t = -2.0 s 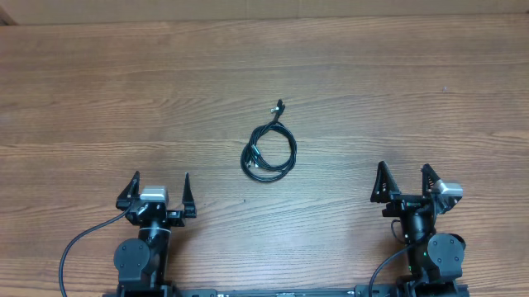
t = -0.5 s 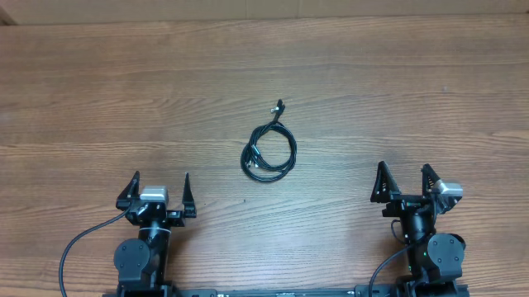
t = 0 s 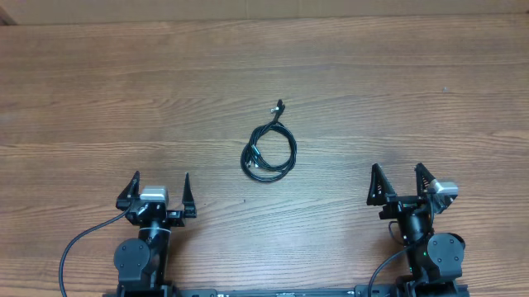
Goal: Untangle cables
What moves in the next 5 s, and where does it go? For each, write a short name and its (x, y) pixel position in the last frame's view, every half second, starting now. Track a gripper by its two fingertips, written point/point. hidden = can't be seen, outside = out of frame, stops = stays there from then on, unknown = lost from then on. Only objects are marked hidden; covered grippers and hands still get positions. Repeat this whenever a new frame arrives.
robot's left gripper: (140, 174)/(186, 175) (138, 173)/(184, 174) (126, 168)/(177, 169) (132, 137)/(184, 146) (174, 89)/(214, 105) (229, 96)/(260, 102) (241, 122)/(260, 122) (244, 140)/(258, 140) (245, 137)/(248, 137) (246, 132)/(259, 133) (256, 134)/(257, 134)
robot's right gripper: (377, 166)/(416, 165) (372, 168)/(408, 165) (370, 173)/(405, 166) (377, 181)/(414, 172) (376, 149)/(414, 149) (355, 120)/(392, 124) (346, 121)/(377, 126) (346, 122)/(377, 128) (346, 124)/(377, 130) (345, 124)/(376, 131) (344, 128)/(376, 135)

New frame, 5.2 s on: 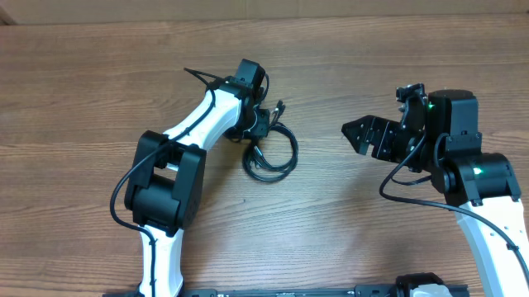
black cable bundle: (271, 150) (280, 152) (274, 139) (275, 133) (282, 128) (283, 128) (282, 129) (281, 130) (292, 122) (305, 110) (318, 114)
robot's left gripper: (257, 137)/(257, 137) (276, 123)/(276, 123) (278, 115)/(278, 115) (280, 103)/(280, 103) (287, 100)/(287, 100) (283, 104)/(283, 104) (281, 107)/(281, 107) (280, 107)/(280, 107) (250, 109)/(250, 109) (218, 108)/(218, 108) (240, 91)/(263, 93)
robot's right gripper: (346, 128)/(374, 135) (345, 108)/(363, 120) (317, 120)/(333, 133) (289, 133)/(307, 140) (281, 135)/(298, 130) (292, 121)/(309, 121) (283, 114)/(293, 121) (278, 113)/(284, 117) (305, 104)/(305, 104) (314, 79)/(314, 79) (333, 95)/(333, 95)

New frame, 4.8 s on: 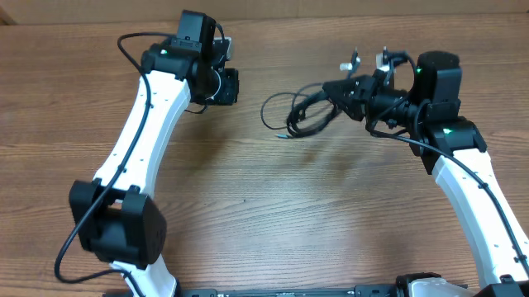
black cable bundle: (312, 110) (324, 115) (322, 99) (321, 93) (321, 90) (313, 99) (311, 118) (302, 133) (296, 143) (291, 152) (305, 176)
robot's left gripper: (230, 94)/(239, 94) (264, 98)/(289, 104) (278, 106)/(302, 110) (277, 110)/(295, 108) (284, 92)/(303, 89) (261, 68)/(281, 64) (266, 94)/(283, 96) (236, 108)/(258, 116) (246, 114)/(268, 128) (281, 129)/(291, 145) (282, 118)/(287, 134)
robot's right gripper: (327, 92)/(327, 92) (338, 94)/(338, 94) (335, 79)/(335, 79) (334, 80)/(334, 80) (330, 82)/(330, 82) (314, 112)/(314, 112) (315, 118)/(315, 118) (293, 133)/(293, 133) (296, 135)/(297, 135) (294, 137)/(295, 136) (292, 119)/(295, 120)

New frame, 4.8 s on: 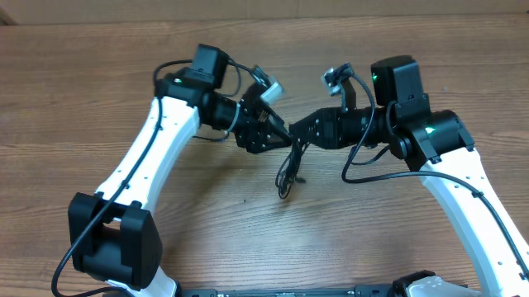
black cable bundle: (291, 163) (325, 196) (325, 196) (325, 196) (325, 196) (324, 175) (298, 87) (290, 92) (287, 99) (292, 105) (297, 118)
robot's left gripper: (282, 124)/(291, 141) (279, 123)/(288, 137) (319, 145)/(337, 165) (332, 177)/(357, 190) (338, 195)/(366, 202) (346, 197)/(347, 197) (303, 83)/(304, 83) (288, 83)/(288, 83) (287, 89)/(287, 89) (266, 76)/(266, 76) (252, 96)/(252, 96)
robot's right gripper: (293, 129)/(296, 129) (334, 116)/(343, 126) (417, 106)/(432, 129) (417, 109)/(434, 131) (416, 109)/(434, 131) (416, 111)/(434, 132) (392, 87)/(406, 104) (328, 84)/(340, 97) (289, 104)/(300, 117) (340, 126)/(340, 126) (355, 129)/(355, 129)

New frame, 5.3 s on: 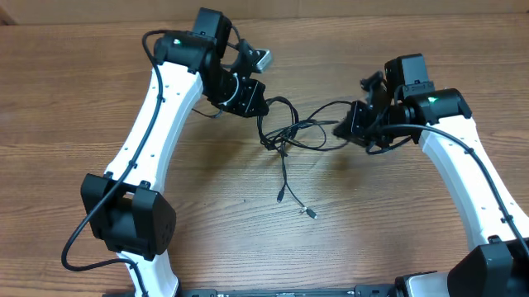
black cable bundle: (291, 135) (269, 110) (266, 115) (291, 123) (311, 131) (300, 131) (302, 133) (296, 132) (278, 128) (261, 124) (257, 126)
robot's left gripper: (266, 109)/(266, 109) (270, 86)/(271, 86) (272, 83)/(272, 83) (252, 87)/(252, 87) (213, 90)/(221, 91) (250, 92)/(269, 99) (284, 100)/(292, 106) (293, 104)/(293, 104) (247, 79)/(248, 79) (232, 60)/(232, 60) (232, 40)/(232, 40)
robot's right gripper: (340, 136)/(340, 137) (324, 97)/(343, 108) (278, 106)/(290, 116) (320, 124)/(320, 124) (364, 102)/(364, 102) (311, 101)/(311, 101) (311, 96)/(311, 96) (329, 104)/(329, 104) (361, 89)/(392, 104) (302, 87)/(333, 93) (291, 86)/(316, 97)

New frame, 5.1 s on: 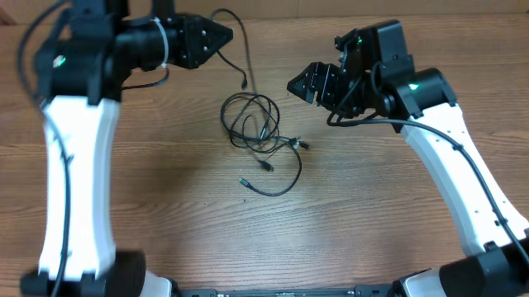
black cable bundle: (256, 126) (247, 120) (246, 120) (244, 122) (242, 124) (242, 124) (240, 125) (271, 115) (305, 114) (293, 131) (293, 125)
robot's left gripper: (228, 30)/(228, 30) (215, 9)/(215, 9) outside (208, 2)/(208, 2) (202, 13)/(202, 13) outside outside (65, 18)/(65, 18) (68, 63)/(68, 63) (128, 64)/(129, 64) (131, 63)/(132, 63)
robot's right gripper: (291, 88)/(316, 99) (284, 100)/(308, 107) (260, 131)/(283, 126) (242, 148)/(245, 146) (253, 142)/(254, 141) (242, 143)/(259, 141) (227, 157)/(228, 157) (298, 71)/(298, 71) (355, 50)/(355, 50) (351, 36)/(351, 36) (371, 26)/(371, 26)

